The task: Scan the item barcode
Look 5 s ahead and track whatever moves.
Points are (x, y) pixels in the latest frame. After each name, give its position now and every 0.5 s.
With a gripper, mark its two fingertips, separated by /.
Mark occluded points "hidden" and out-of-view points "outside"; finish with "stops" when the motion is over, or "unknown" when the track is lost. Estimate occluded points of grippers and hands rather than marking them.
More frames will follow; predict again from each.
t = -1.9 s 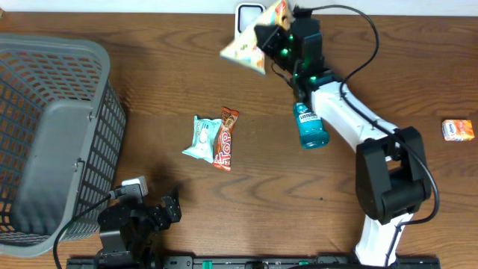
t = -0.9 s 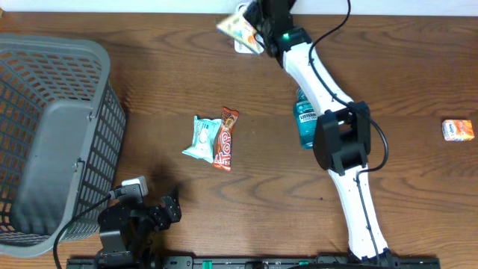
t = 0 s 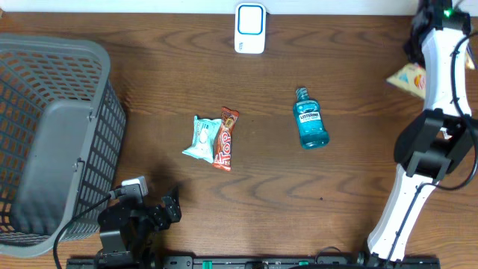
yellow snack bag: (431, 74) (452, 107) (456, 105) stops
blue Listerine mouthwash bottle: (310, 120) (310, 120) (310, 120) (310, 120) (310, 120) (310, 120) (311, 119) (311, 118) (307, 121) (288, 130) (285, 132)
robot's right gripper: (434, 63)/(435, 64) (469, 92)/outside (460, 7)/outside (307, 55)/(347, 69) (280, 103)/(319, 103) (282, 102)/(316, 101) (290, 113)/(323, 106) (299, 124)/(321, 118) (293, 126)/(307, 121) (274, 140)/(286, 135) (271, 134)/(287, 128)

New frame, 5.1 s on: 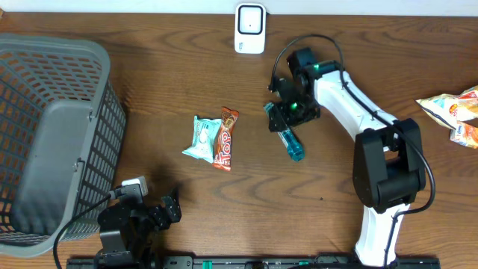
blue Listerine mouthwash bottle: (285, 132) (285, 132) (285, 132) (285, 132) (284, 131) (282, 127) (280, 122) (280, 117) (279, 112) (254, 141) (250, 140)
robot's right gripper: (271, 128)/(287, 122) (270, 115)/(291, 109) (272, 112)/(304, 103) (273, 123)/(308, 111) (275, 148)/(307, 139) (276, 152)/(301, 144) (288, 143)/(296, 141) (288, 143)/(297, 141) (282, 135)/(291, 130) (256, 163)/(260, 156) (253, 173)/(256, 165)

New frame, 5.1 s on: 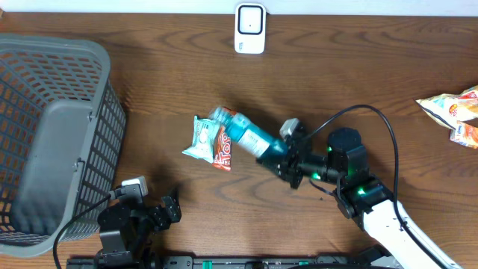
yellow snack bag: (456, 105) (456, 105) (456, 105) (456, 105) (456, 105) (456, 105) (456, 105) (461, 113) (468, 122) (474, 132) (474, 132)
blue Listerine mouthwash bottle: (251, 137) (265, 82) (246, 38) (246, 10) (253, 5) (259, 5) hidden hidden hidden hidden hidden
robot's right gripper: (256, 162)/(261, 153) (269, 104)/(278, 98) (256, 55)/(264, 46) (255, 13)/(261, 6) (261, 18)/(264, 10) (271, 21)/(273, 13) (350, 52)/(356, 44) (415, 89)/(425, 85) (459, 116)/(470, 116) (452, 112)/outside (420, 53)/(457, 67)

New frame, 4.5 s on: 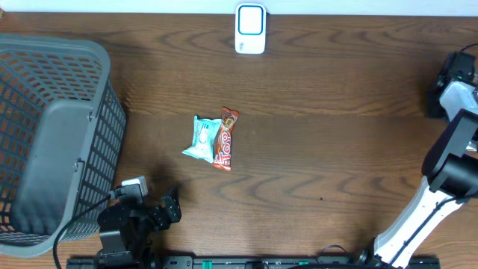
red candy bar: (225, 138) (225, 138) (225, 138) (225, 138) (226, 140) (242, 148) (243, 149) (243, 149) (243, 149) (244, 152) (245, 158)
robot's right gripper: (452, 112)/outside (420, 53)/(457, 67) (247, 101)/(271, 102) (223, 137)/(230, 134) (229, 149)/(232, 147) (250, 157)/(250, 157) (237, 145)/(253, 134) (226, 144)/(239, 135) (232, 142)/(241, 136) (241, 140)/(241, 140) (242, 146)/(242, 146)

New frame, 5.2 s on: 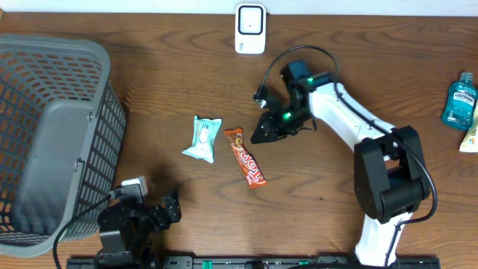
red candy bar: (245, 158) (245, 158) (247, 157) (260, 167) (256, 157) (253, 151) (247, 150) (235, 154) (231, 155) (232, 153) hidden
robot's right gripper: (253, 141)/(253, 141) (241, 163)/(263, 153) (243, 164)/(263, 153) (261, 174)/(261, 174) (254, 162)/(254, 162) (250, 154)/(250, 154) (247, 146)/(247, 146) (240, 161)/(240, 161) (229, 163)/(239, 142) (218, 159)/(234, 130) (217, 150)/(239, 126)

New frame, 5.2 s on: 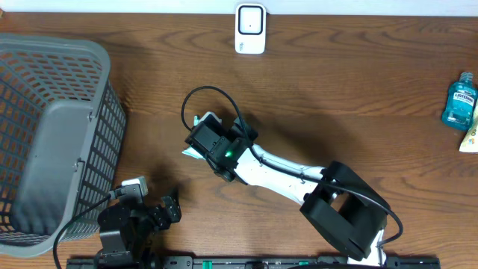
red candy bar: hidden (236, 147) (240, 146) (253, 144) (257, 145) (257, 145) (258, 145) (257, 142) (247, 148) (233, 167) (223, 166)
robot's right gripper: (221, 148)/(243, 125) (215, 159)/(235, 138) (229, 145)/(242, 131) (247, 148)/(247, 148) (242, 141)/(243, 141) (250, 117)/(274, 116) (253, 125)/(266, 123) (247, 125)/(247, 125) (226, 144)/(226, 144) (208, 157)/(208, 157) (200, 154)/(200, 154)

